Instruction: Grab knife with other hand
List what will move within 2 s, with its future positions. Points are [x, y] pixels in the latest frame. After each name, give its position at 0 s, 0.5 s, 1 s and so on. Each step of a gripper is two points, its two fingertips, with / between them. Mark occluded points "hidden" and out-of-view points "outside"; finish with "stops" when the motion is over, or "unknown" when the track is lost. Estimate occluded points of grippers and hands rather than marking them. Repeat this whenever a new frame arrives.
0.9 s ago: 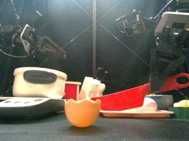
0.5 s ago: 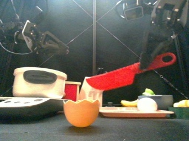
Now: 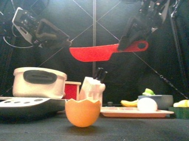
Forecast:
red plastic knife: [106, 52] [100, 52] [101, 54] [101, 56] [101, 57]
left gripper: [71, 43]/[68, 46] [71, 45]/[67, 55] [76, 53]/[73, 56] [77, 52]/[75, 54] [78, 51]/[76, 53]
right gripper: [120, 50]/[122, 49] [112, 51]/[114, 49] [112, 53]/[115, 51] [115, 52]/[121, 52] [117, 52]/[126, 53]

